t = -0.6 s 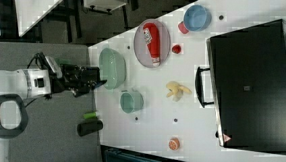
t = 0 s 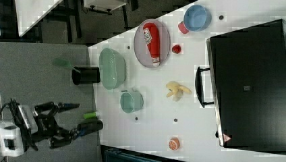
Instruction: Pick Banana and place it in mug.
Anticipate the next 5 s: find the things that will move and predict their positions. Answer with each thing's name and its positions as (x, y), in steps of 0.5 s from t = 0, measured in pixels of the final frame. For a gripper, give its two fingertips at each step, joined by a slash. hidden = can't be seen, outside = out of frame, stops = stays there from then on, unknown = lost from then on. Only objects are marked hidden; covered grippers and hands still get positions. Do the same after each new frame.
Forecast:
yellow plush peeled banana: (177, 90) (177, 90) (177, 90) (177, 90) (177, 86) (177, 83) (177, 80) (178, 78) stops
black two-finger robot gripper: (80, 105)/(85, 132) (119, 98)/(128, 116) (144, 94)/(155, 106) (155, 92)/(166, 102) (160, 91)/(169, 98) (165, 89)/(171, 94) (162, 89)/(167, 92) (135, 92)/(140, 97) (115, 97)/(120, 102) (107, 103)/(112, 108) (101, 109)/(105, 114)

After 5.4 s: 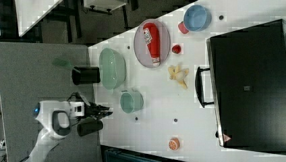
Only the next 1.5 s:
black two-finger robot gripper: (110, 108)/(113, 112) (114, 104)/(119, 111) (118, 99)/(126, 110) (111, 96)/(119, 108)

